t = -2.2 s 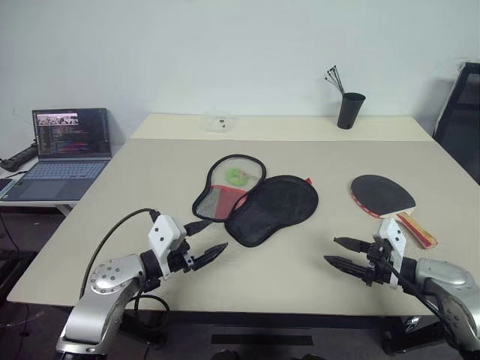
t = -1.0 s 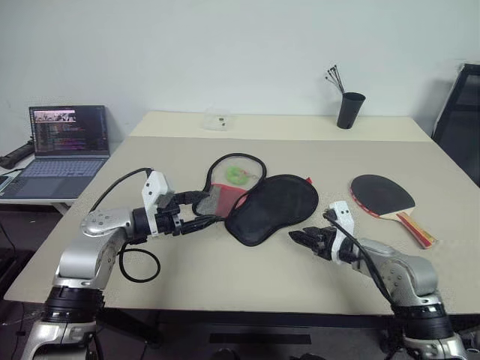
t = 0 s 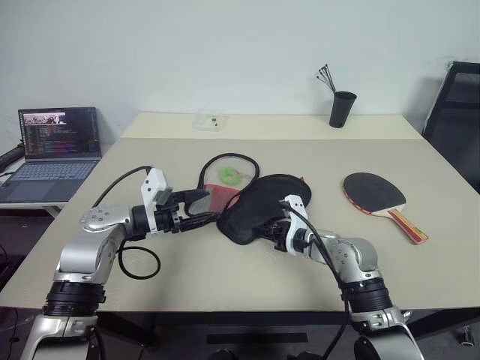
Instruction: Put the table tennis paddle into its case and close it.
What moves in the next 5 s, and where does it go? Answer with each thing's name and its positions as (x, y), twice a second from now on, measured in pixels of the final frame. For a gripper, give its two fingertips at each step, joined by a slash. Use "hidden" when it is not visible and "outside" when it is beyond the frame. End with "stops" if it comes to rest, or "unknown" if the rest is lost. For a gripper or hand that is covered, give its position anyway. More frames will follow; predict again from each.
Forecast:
table tennis paddle: (380, 200) (380, 200) (380, 200) (380, 200) (380, 200) (380, 200) (378, 199) (378, 195) (356, 184) (311, 184) (305, 191)
black and red paddle case: (248, 199) (254, 209) (267, 213) stops
green ring zipper pull: (229, 175) (232, 178) (237, 181) stops
left gripper: (210, 193)/(221, 214) (225, 198)/(235, 222) (230, 200)/(240, 225) (235, 200)/(243, 225) (239, 199)/(248, 224) (244, 198)/(252, 223) (248, 197)/(255, 223) (246, 196)/(254, 221) (240, 198)/(248, 223) stops
right gripper: (259, 227)/(253, 229) (278, 239)/(275, 241) (308, 237)/(306, 239) (336, 226)/(329, 229) (363, 213)/(348, 219) (390, 201)/(368, 209) (395, 207)/(376, 213) (396, 210)/(383, 213) (365, 206)/(360, 208) (317, 209)/(312, 212) (309, 214)/(305, 216)

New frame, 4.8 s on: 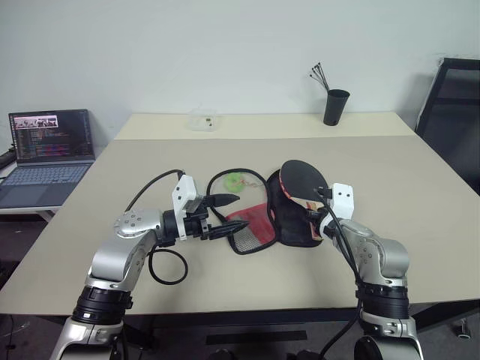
table tennis paddle: (306, 191) (302, 191) (297, 196) stops
black and red paddle case: (268, 210) (268, 210) (268, 210) (268, 210) (268, 210) (268, 210) (269, 210) (272, 205) (297, 197) (301, 204) (301, 204)
left gripper: (240, 198)/(249, 223) (240, 200)/(249, 223) (239, 200)/(249, 223) (239, 200)/(248, 224) (225, 198)/(238, 219) (212, 209)/(214, 214) (217, 212)/(217, 214) (235, 205)/(235, 208) (292, 182)/(292, 185) (280, 183)/(280, 186) (247, 180)/(247, 182)
right gripper: (311, 214)/(306, 216) (307, 214)/(302, 216) (299, 214)/(289, 219) (299, 209)/(278, 218) (305, 201)/(283, 219) (322, 180)/(302, 198) (325, 176)/(306, 194) (332, 178)/(312, 197) (372, 181)/(349, 199) (362, 188)/(339, 203) (339, 198)/(319, 208)

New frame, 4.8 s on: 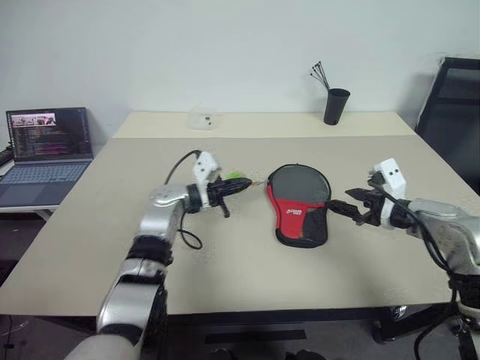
table tennis paddle: (299, 198) (299, 198) (293, 198) (288, 198) (275, 201) (266, 217) (269, 232) (273, 237) stops
black and red paddle case: (301, 204) (301, 204) (293, 204) (288, 203) (275, 206) (266, 226) (270, 244) (273, 250) stops
green ring zipper pull: (239, 182) (239, 182) (233, 183) (228, 184) (222, 185) (219, 189) (222, 196) (225, 199) stops
left gripper: (252, 181)/(252, 183) (239, 179)/(239, 182) (239, 180)/(239, 182) (233, 190)/(233, 192) (222, 213)/(222, 216) (220, 233)/(220, 236) (221, 243)/(221, 246) (221, 247)/(221, 249) (217, 244)/(217, 246) (215, 241)/(215, 243) (217, 221)/(217, 223)
right gripper: (345, 191)/(323, 204) (330, 208)/(312, 214) (317, 206)/(302, 214) (304, 208)/(295, 214) (285, 215)/(282, 217) (278, 234)/(275, 236) (282, 252)/(280, 254) (285, 259)/(282, 261) (298, 236)/(282, 255) (320, 225)/(303, 249) (291, 212)/(277, 236)

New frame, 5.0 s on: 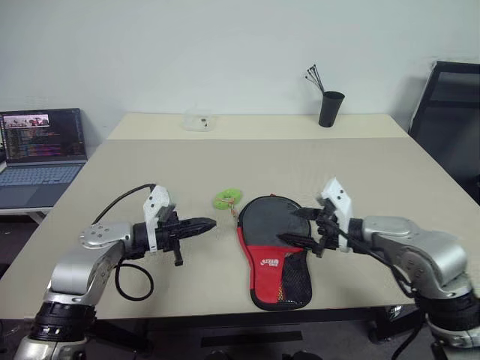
green ring zipper pull: (226, 199) (226, 199) (226, 198) (228, 198) (230, 197) (234, 197) (245, 186) hidden hidden (320, 191) hidden
left gripper: (217, 221)/(217, 223) (213, 198)/(225, 207) (213, 187)/(232, 199) (217, 193)/(235, 202) (225, 196)/(234, 201) (234, 197)/(237, 200) (245, 187)/(247, 190) (269, 184)/(271, 187) (295, 187)/(297, 190) (316, 191)/(318, 194) (322, 189)/(321, 207)
right gripper: (291, 212)/(277, 236) (279, 217)/(264, 239) (272, 219)/(255, 240) (272, 217)/(254, 237) (272, 217)/(254, 236) (271, 222)/(254, 241) (274, 225)/(256, 244) (278, 228)/(260, 247) (279, 230)/(261, 249) (280, 231)/(261, 250) (275, 233)/(258, 250)

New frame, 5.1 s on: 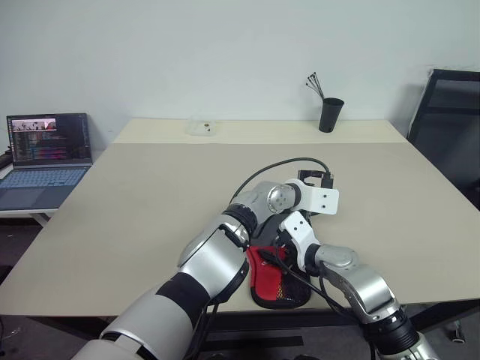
table tennis paddle: (277, 237) (277, 237) (278, 237) (281, 237) (278, 237) (277, 237) (279, 238) (283, 238) (285, 239) stops
black and red paddle case: (277, 251) (277, 251) (277, 251) (281, 251) (278, 251) (277, 251) (279, 251) (283, 252) (285, 253) stops
green ring zipper pull: hidden (305, 200) (304, 199) (304, 198) (302, 197) (299, 197) (318, 206) (339, 245) (337, 289) (329, 334) (320, 338)
left gripper: (323, 187)/(320, 210) (275, 164)/(288, 177) (264, 190)/(275, 213) (272, 211)/(282, 234) (273, 218)/(282, 243) (276, 219)/(285, 243) (279, 220)/(287, 245) (284, 221)/(292, 246) (286, 221)/(295, 246) stops
right gripper: (274, 233)/(257, 250) (277, 236)/(259, 254) (296, 218)/(276, 237) (315, 204)/(305, 219) (306, 200)/(302, 212) (300, 201)/(298, 207) (322, 210)/(321, 214) (347, 251)/(345, 255) (345, 295)/(343, 299) (337, 337)/(335, 341) (327, 324)/(329, 347)

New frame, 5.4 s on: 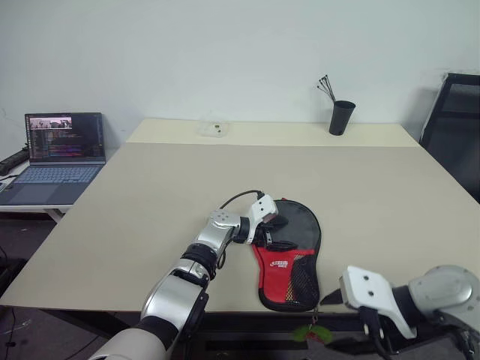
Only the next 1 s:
left gripper: (288, 221)/(298, 245) (257, 207)/(267, 233) (226, 215)/(242, 239)
right gripper: (319, 303)/(325, 345) (320, 220)/(313, 246) (322, 189)/(312, 206)

